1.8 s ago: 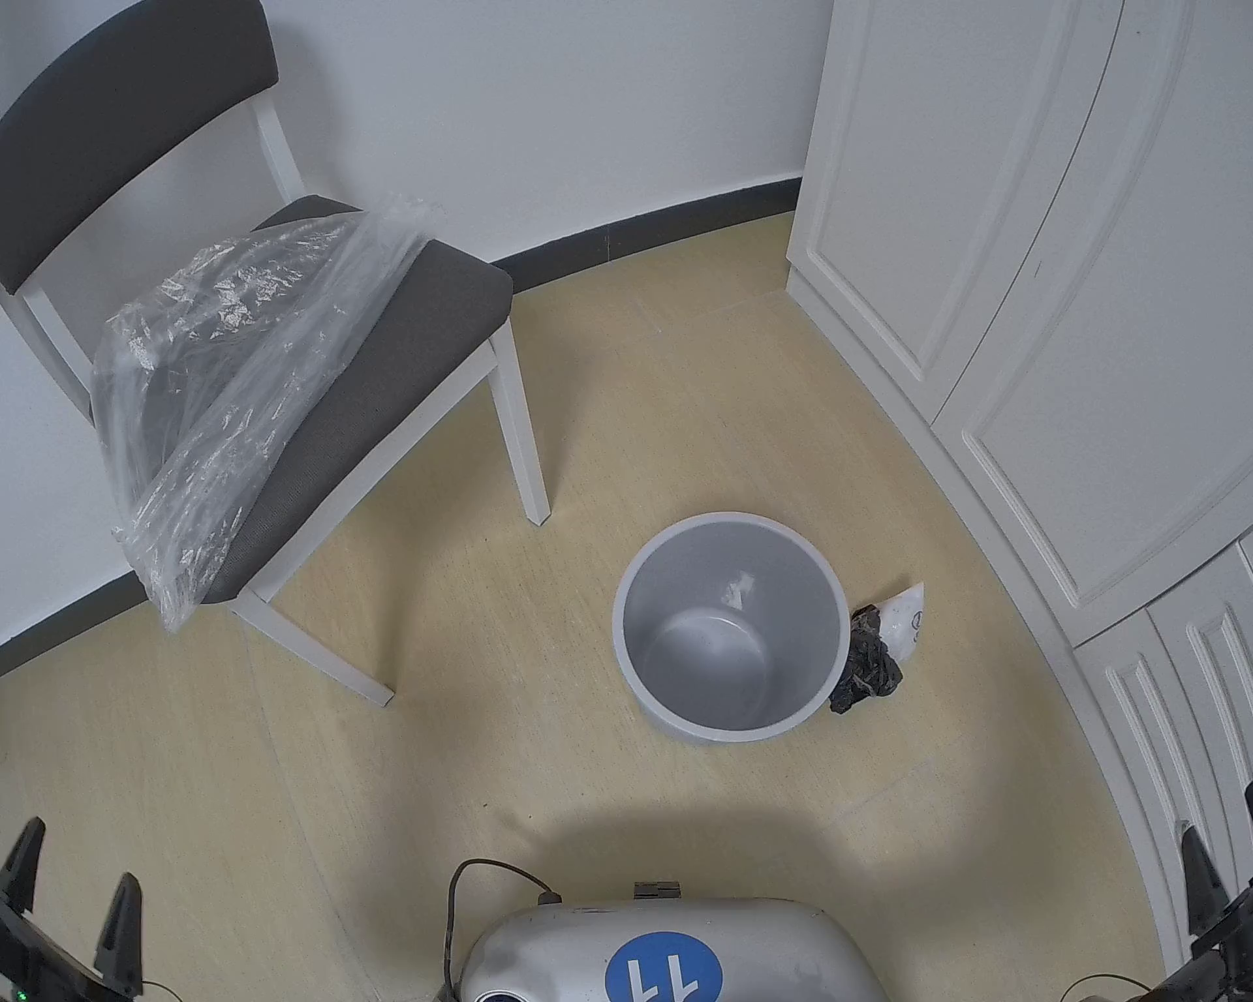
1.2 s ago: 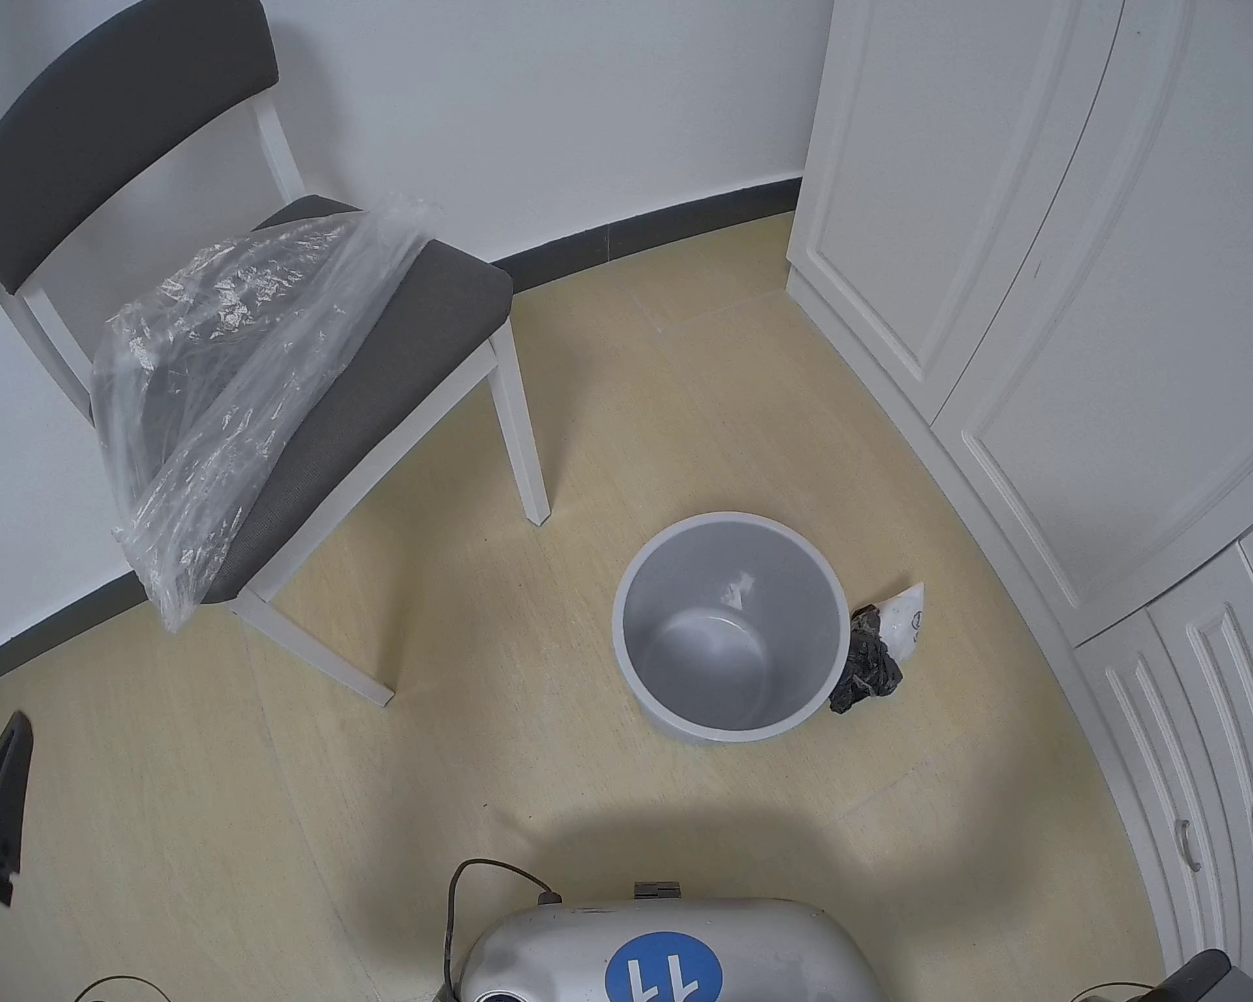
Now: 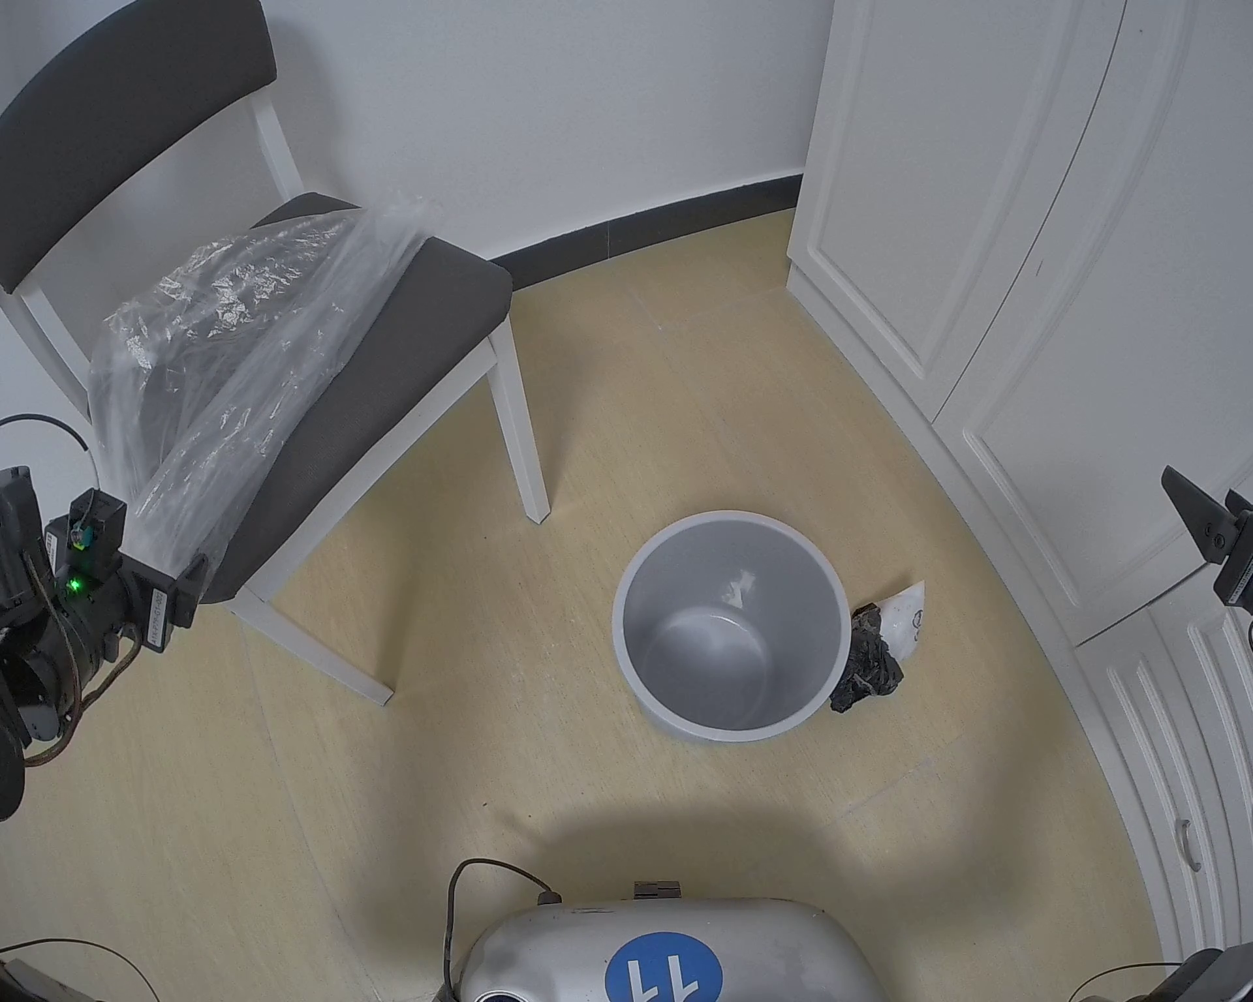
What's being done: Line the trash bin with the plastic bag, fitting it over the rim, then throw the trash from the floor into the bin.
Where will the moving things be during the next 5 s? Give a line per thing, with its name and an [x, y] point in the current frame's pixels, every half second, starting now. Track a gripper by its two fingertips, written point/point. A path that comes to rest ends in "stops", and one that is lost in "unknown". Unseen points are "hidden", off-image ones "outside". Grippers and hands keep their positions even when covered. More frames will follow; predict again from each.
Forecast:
clear plastic bag: [237, 380] [234, 375] [231, 372] [231, 372] [231, 367] [232, 359] [234, 356] [235, 353] [238, 346] [240, 346] [275, 354]
robot's left gripper: [103, 516]/[199, 562] [51, 479]/[145, 514] [37, 517]/[134, 556] [69, 542]/[167, 587] [74, 514]/[169, 548] [43, 486]/[133, 511] [51, 490]/[142, 516] [68, 486]/[158, 512] [72, 471]/[162, 494] [124, 475]/[129, 476] [189, 431]/[196, 433]
robot's right gripper: [1171, 474]/[1230, 496] [1172, 473]/[1231, 495] [1174, 474]/[1233, 496] [1173, 474]/[1233, 496] [1171, 475]/[1230, 497] [1171, 475]/[1230, 497] [1169, 478]/[1229, 500] [1168, 481]/[1226, 501] [1173, 478]/[1231, 498] [1168, 483]/[1225, 500] [1112, 496]/[1171, 504]

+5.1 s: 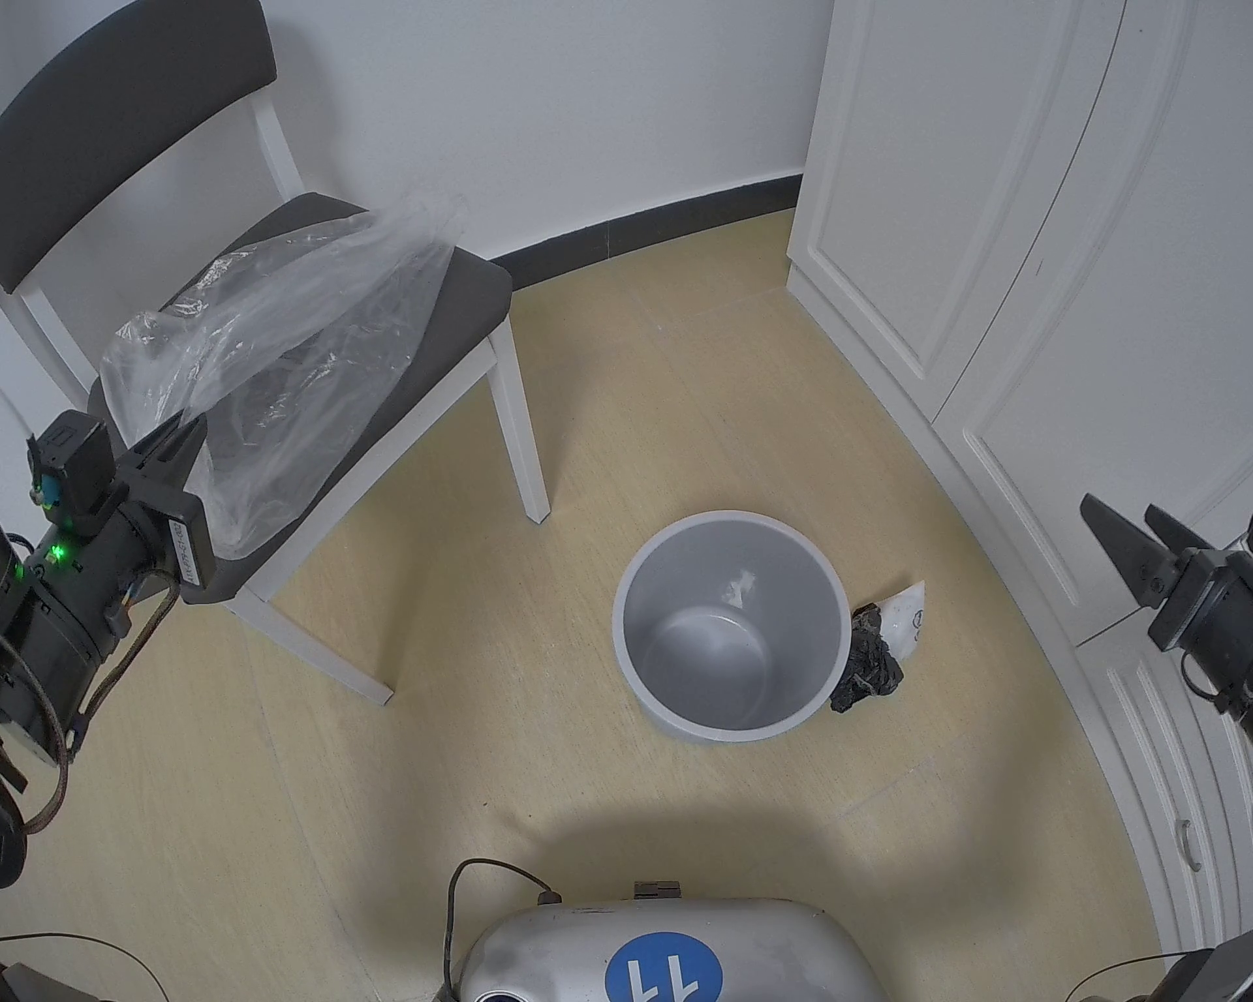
clear plastic bag: [284, 356] [334, 351] [410, 350] [511, 368] [563, 393] [566, 391] [556, 382] [576, 380] [614, 358] [680, 376] [751, 405]
robot's left gripper: [197, 421]/[204, 423] [248, 390]/[255, 393] [217, 182]/[224, 185] [283, 135]/[291, 139] [357, 105]/[368, 109] [366, 76]/[377, 78] [387, 52]/[398, 54] [431, 2]/[444, 3] outside outside [640, 30]/[660, 35]
robot's right gripper: [1089, 503]/[1149, 512] [972, 564]/[1035, 583] [907, 585]/[967, 612] [902, 576]/[957, 607] [911, 590]/[965, 611] [924, 634]/[984, 637] [952, 545]/[998, 594] [885, 593]/[943, 633] [865, 569]/[921, 615] [872, 548]/[900, 576] [946, 520]/[948, 523]

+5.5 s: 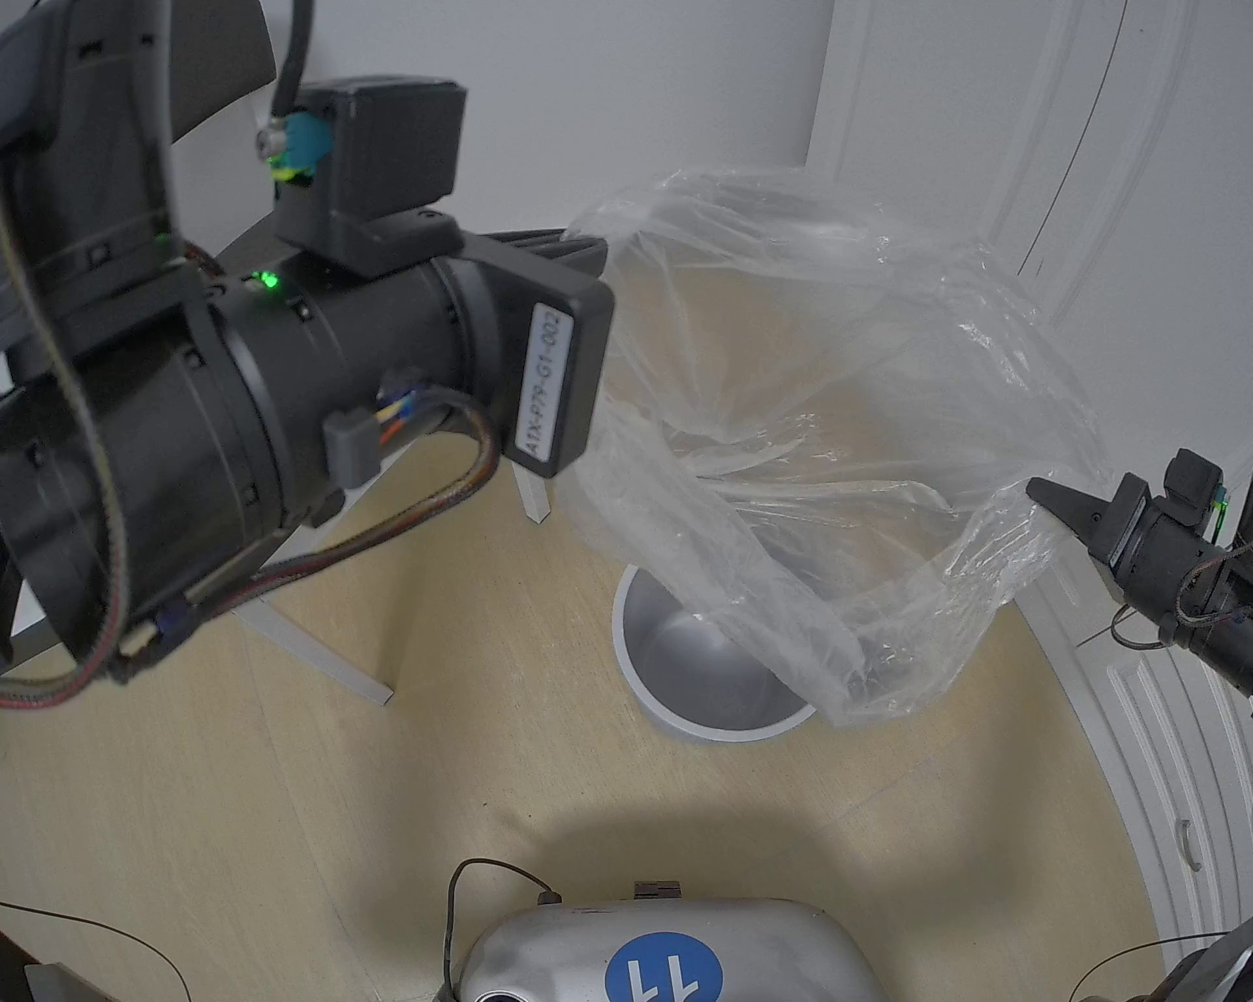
clear plastic bag: [822, 434] [821, 500] [819, 566] [792, 591] [798, 613] [820, 640] [863, 654] [892, 642] [906, 656] [823, 638] [775, 652]
robot's left gripper: [592, 258]/[604, 263] [600, 433]/[610, 438] [515, 468]/[523, 471] [427, 507]/[435, 510] [451, 473]/[460, 476] [498, 523]/[506, 527] [580, 513]/[589, 517] [686, 504]/[695, 509] [823, 580]/[832, 586] [780, 573]/[788, 577] [724, 559]/[731, 561]
robot's right gripper: [1034, 487]/[1036, 490] [1081, 517]/[1083, 519] [1127, 551]/[1130, 551] [1150, 569]/[1154, 568] [1149, 595]/[1152, 593] [1162, 597]/[1165, 595] [1158, 610]/[1161, 607] [1138, 583]/[1141, 580] [1029, 552]/[1032, 551] [883, 530]/[886, 532] [846, 574]/[849, 577]

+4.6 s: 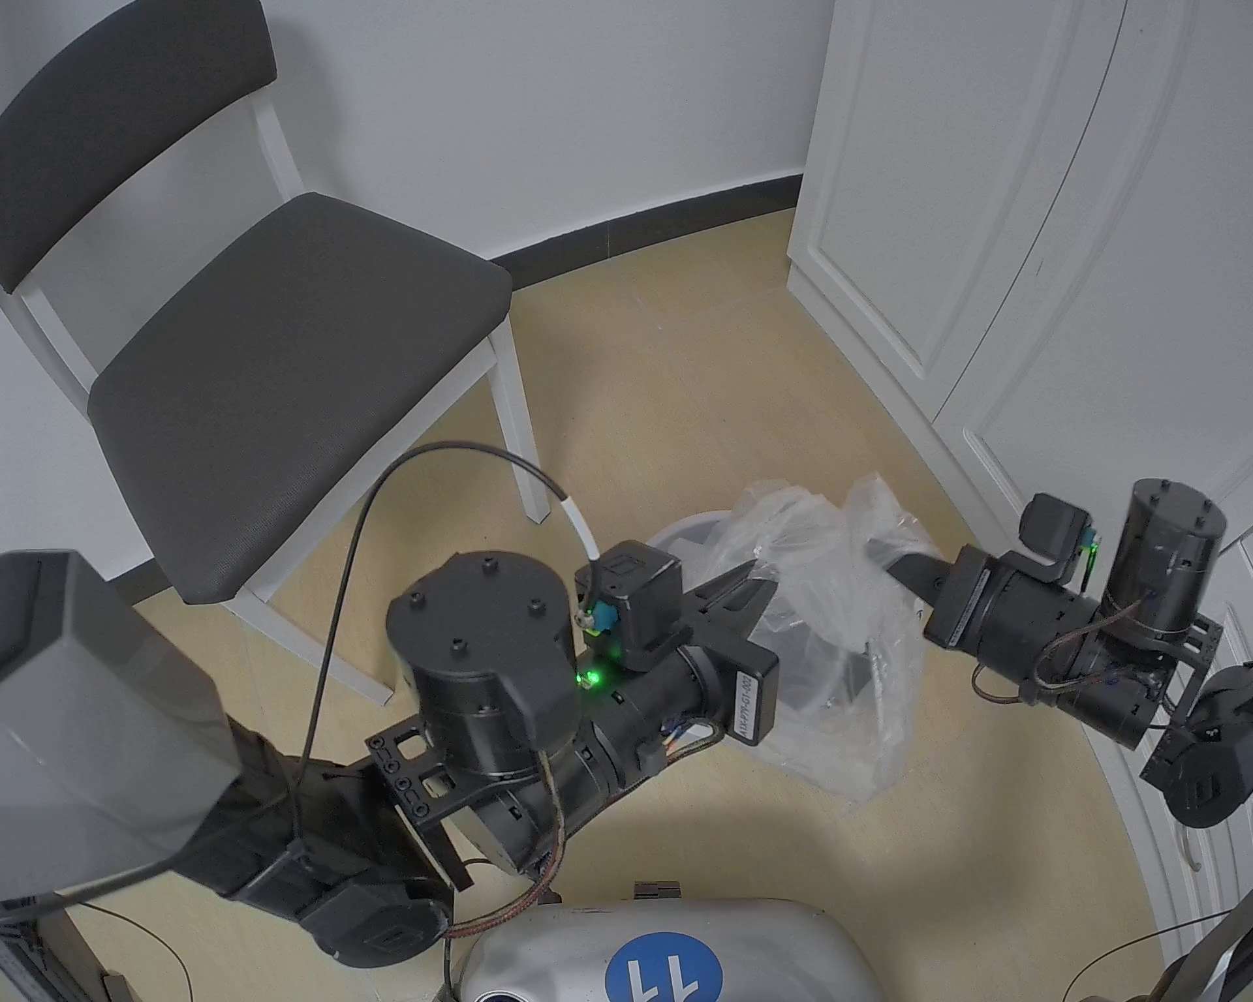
clear plastic bag: [807, 634] [773, 651] [764, 646] [769, 658] [775, 670] [777, 683] [764, 703] [762, 707] [760, 712] [760, 687] [760, 688]
robot's left gripper: [762, 575]/[769, 578] [713, 553]/[719, 555] [663, 534]/[669, 534] [622, 556]/[628, 557] [595, 584]/[601, 585] [573, 608]/[579, 609] [541, 647]/[547, 649] [535, 666]/[541, 668] [561, 669]/[566, 671] [587, 624]/[593, 624] [580, 620]/[586, 621]
robot's right gripper: [871, 551]/[874, 552] [841, 577]/[844, 579] [879, 583]/[882, 585] [927, 612]/[931, 613] [953, 652]/[957, 651] [978, 686]/[981, 685] [980, 712]/[983, 710] [970, 725]/[974, 723] [951, 714]/[955, 712] [939, 689]/[943, 688] [933, 698]/[944, 695]

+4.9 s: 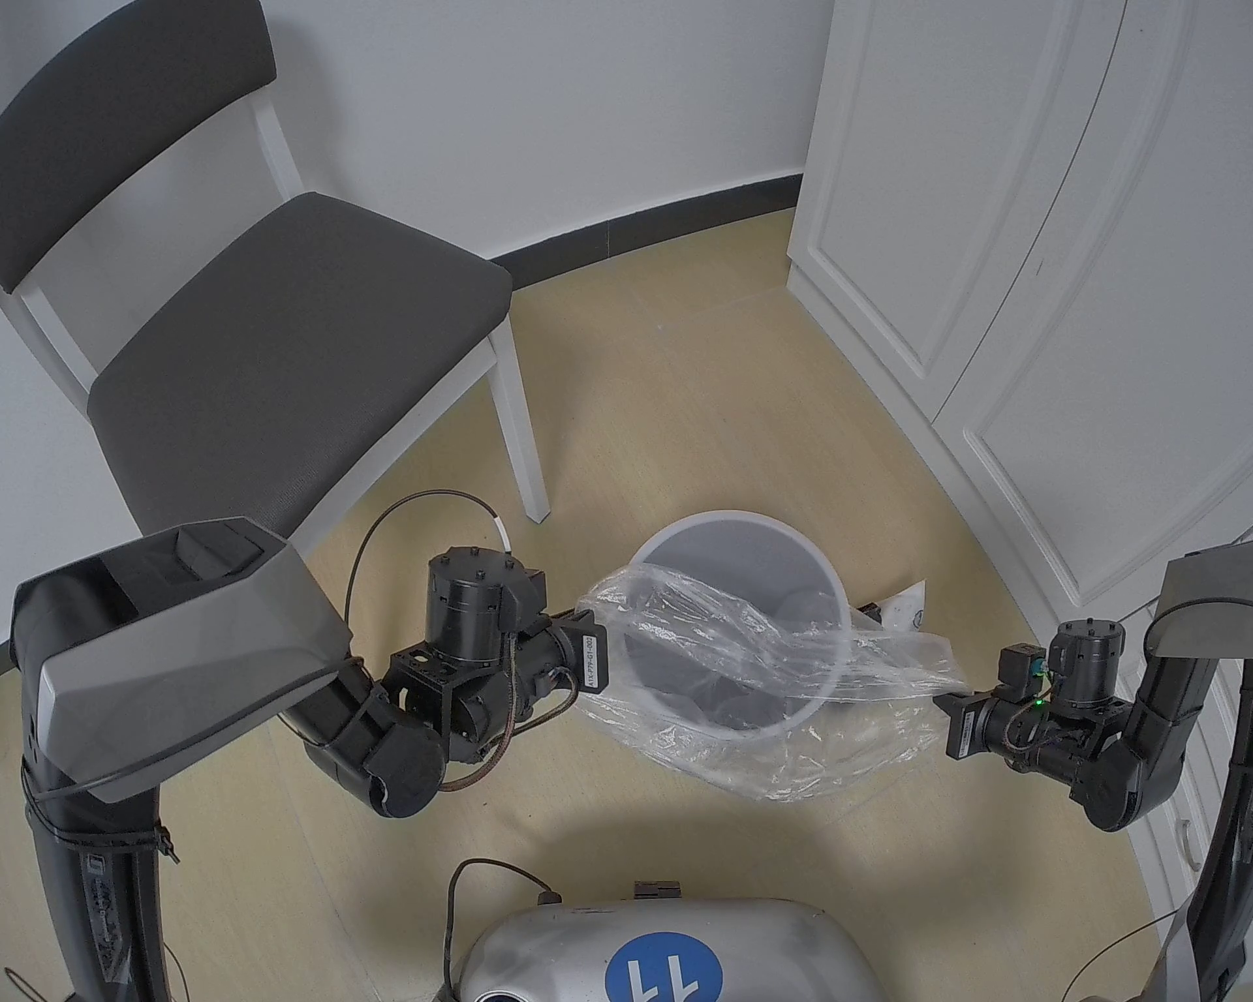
clear plastic bag: [760, 687] [764, 691] [768, 694] [760, 701] [752, 705] [750, 706] stops
robot's left gripper: [582, 619]/[588, 620] [582, 619]/[587, 620] [574, 624]/[579, 625] [548, 632]/[553, 633] [546, 628]/[551, 628] [559, 623]/[565, 623] [566, 620]/[572, 620] [570, 624]/[578, 625] [522, 633]/[621, 646] [511, 642]/[609, 657] [509, 640]/[608, 655]
robot's right gripper: [938, 697]/[942, 696] [918, 716]/[965, 695] [963, 713]/[994, 696] [982, 743]/[999, 726] [1001, 731]/[1015, 719] [1032, 619]/[1050, 630] [1017, 565]/[1066, 536] [871, 556]/[957, 526] [744, 641]/[834, 592] [742, 687]/[820, 617] [737, 675]/[814, 608]

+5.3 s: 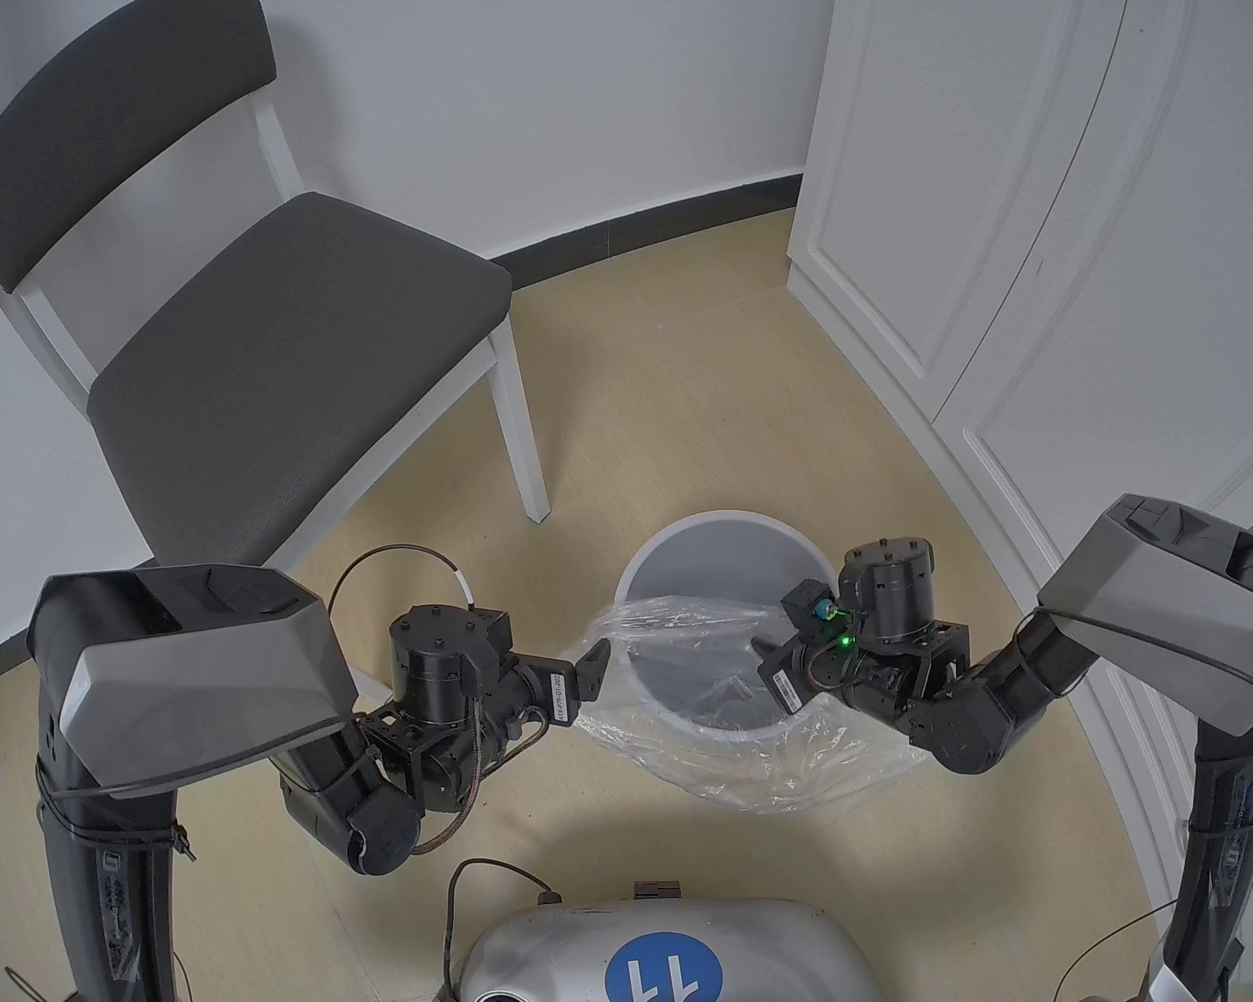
clear plastic bag: [740, 705] [749, 650] [751, 626] [746, 626] [743, 626] [741, 625] [741, 622] [739, 626] [738, 642] [730, 634] [722, 644]
robot's left gripper: [503, 635]/[601, 648] [498, 612]/[595, 620] [497, 592]/[594, 597] [506, 591]/[605, 597] [505, 628]/[603, 644] [487, 618]/[583, 629] [480, 598]/[575, 602] [478, 609]/[568, 610] [468, 619]/[559, 621] [453, 619]/[549, 631] [459, 614]/[559, 632]
robot's right gripper: [760, 639]/[789, 614] [770, 506]/[775, 503] [747, 455]/[768, 448] [748, 501]/[836, 463] [810, 600]/[892, 555] [821, 537]/[903, 514] [827, 515]/[907, 507] [830, 535]/[901, 538] [831, 539]/[902, 544] [867, 600]/[945, 587] [864, 676]/[940, 661]

